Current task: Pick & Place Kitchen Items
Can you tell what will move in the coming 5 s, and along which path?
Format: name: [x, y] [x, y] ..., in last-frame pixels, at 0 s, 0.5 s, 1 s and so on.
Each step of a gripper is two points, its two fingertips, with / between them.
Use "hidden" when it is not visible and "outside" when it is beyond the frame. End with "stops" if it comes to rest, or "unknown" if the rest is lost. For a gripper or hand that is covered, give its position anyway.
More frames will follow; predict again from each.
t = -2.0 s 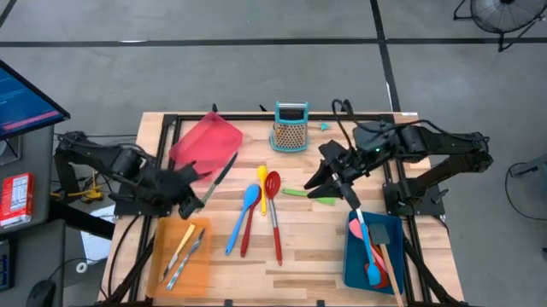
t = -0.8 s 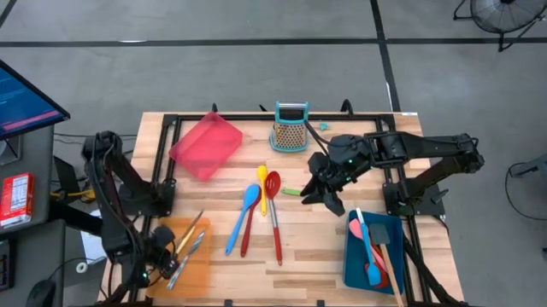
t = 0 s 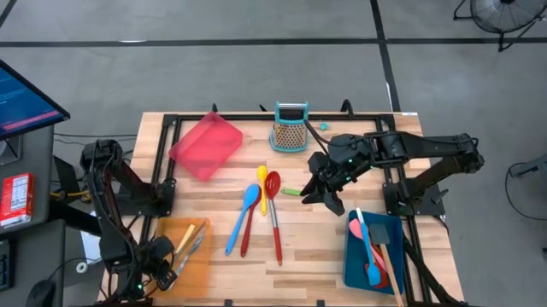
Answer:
robot's left gripper: [167, 271]/[167, 271] [169, 269]/[169, 269] [167, 269]/[167, 270] [169, 271]/[170, 271] [166, 272]/[166, 272] [168, 270]/[168, 271] [166, 270]/[168, 272] [171, 265]/[177, 272] [195, 220]/[197, 223] [196, 191]/[196, 195] [195, 194]/[194, 199]
robot's right gripper: [302, 203]/[301, 196] [302, 203]/[301, 196] [302, 203]/[301, 196] [302, 203]/[301, 196] [302, 203]/[301, 196] [302, 203]/[301, 196] [302, 203]/[301, 196] [302, 203]/[301, 196] [302, 201]/[302, 195] [305, 190]/[309, 182] [298, 203]/[299, 189]

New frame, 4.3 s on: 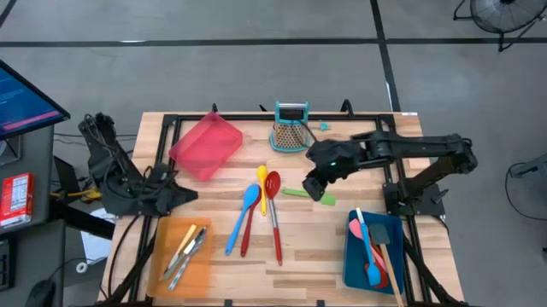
robot's right gripper: [302, 184]/[306, 179] [302, 200]/[303, 186] [292, 196]/[293, 183] [289, 194]/[291, 183] [289, 191]/[290, 188] [288, 190]/[288, 187] [284, 177]/[284, 174] [300, 190]/[302, 179] [295, 199]/[296, 187] [303, 199]/[303, 190] [302, 194]/[302, 194]

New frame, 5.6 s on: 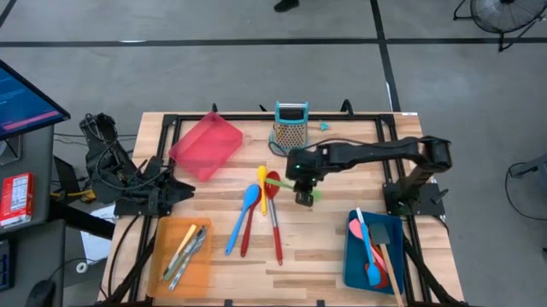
green spatula: [294, 188] [288, 168] [308, 160] [315, 167] [326, 199] [362, 217] [367, 229] [370, 238] [371, 242] stops
robot's left gripper: [196, 190]/[194, 195] [196, 189]/[194, 195] [196, 189]/[194, 195] [196, 189]/[194, 194] [196, 189]/[194, 195] [196, 190]/[194, 195] [196, 190]/[194, 195] [195, 190]/[194, 195] [196, 190]/[194, 195] [194, 197]/[192, 203] [200, 207]/[199, 213]
robot's right gripper: [294, 190]/[294, 188] [286, 171]/[286, 169] [309, 166]/[308, 163] [314, 170]/[312, 168] [326, 203]/[327, 202] [362, 214]/[364, 214] [376, 225]/[378, 224] [373, 244]/[376, 243] [374, 245]/[376, 244] [366, 247]/[376, 244] [333, 229]/[343, 227]

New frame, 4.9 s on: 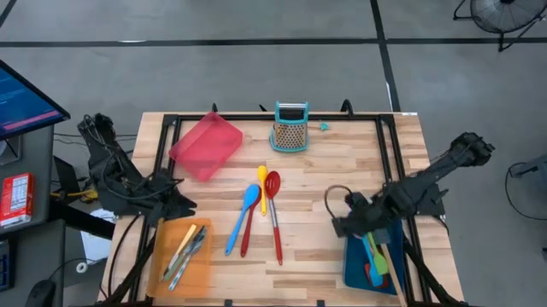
blue spoon: [242, 216] [242, 216] [242, 216] [242, 216] [242, 216] [242, 216] [242, 216] [242, 216] [240, 214] [237, 212] [238, 196]
robot's left gripper: [197, 206]/[196, 213] [214, 207]/[217, 213] [226, 207]/[231, 211] [237, 208]/[242, 211] [239, 208]/[244, 211] [240, 208]/[246, 212] [240, 206]/[249, 214] [236, 205]/[244, 212] [237, 207]/[244, 214] [238, 210]/[239, 210] [245, 194]/[246, 195]
robot's right gripper: [341, 234]/[351, 232] [313, 211]/[318, 209] [314, 200]/[317, 197] [306, 178]/[307, 175] [326, 163]/[326, 160] [325, 167]/[326, 164] stops

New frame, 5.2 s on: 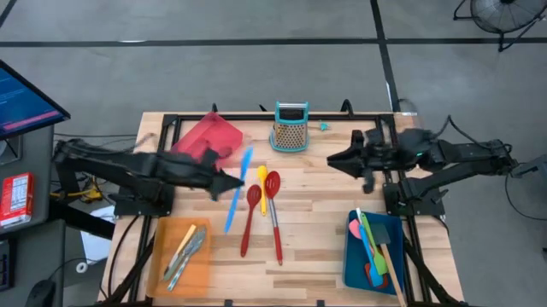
blue spoon: [239, 186] [199, 170] [158, 153] [170, 159] [177, 164] [177, 163] [184, 152] [201, 128] [210, 127] [210, 136] [207, 140]
robot's left gripper: [245, 184]/[245, 184] [171, 160]/[170, 160] [164, 158]/[163, 159] [174, 162]/[173, 163] [180, 167]/[179, 168] [183, 169]/[182, 170] [188, 138]/[187, 139] [207, 113]/[208, 113] [217, 125]/[218, 126] [209, 132]/[209, 132] [207, 136]/[208, 136]
robot's right gripper: [327, 164]/[326, 160] [380, 152]/[377, 146] [444, 118]/[444, 117] [400, 146]/[400, 146] [362, 180]/[362, 180] [347, 193]/[347, 193] stops

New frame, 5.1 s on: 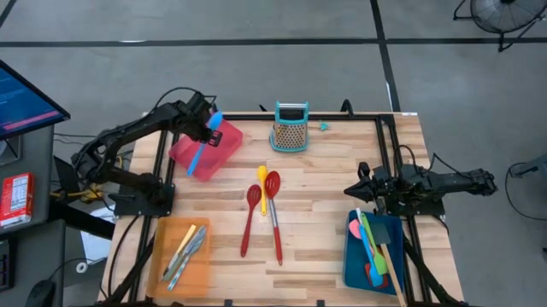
robot's left gripper: [208, 137]/[208, 137] [204, 135]/[205, 136] [204, 138]/[206, 138] [205, 136]/[206, 137] [203, 136]/[207, 138] [209, 132]/[213, 133] [230, 148]/[232, 150] [254, 169]/[260, 176] [256, 179]/[265, 184] [262, 180]/[271, 185] [266, 186]/[270, 189]

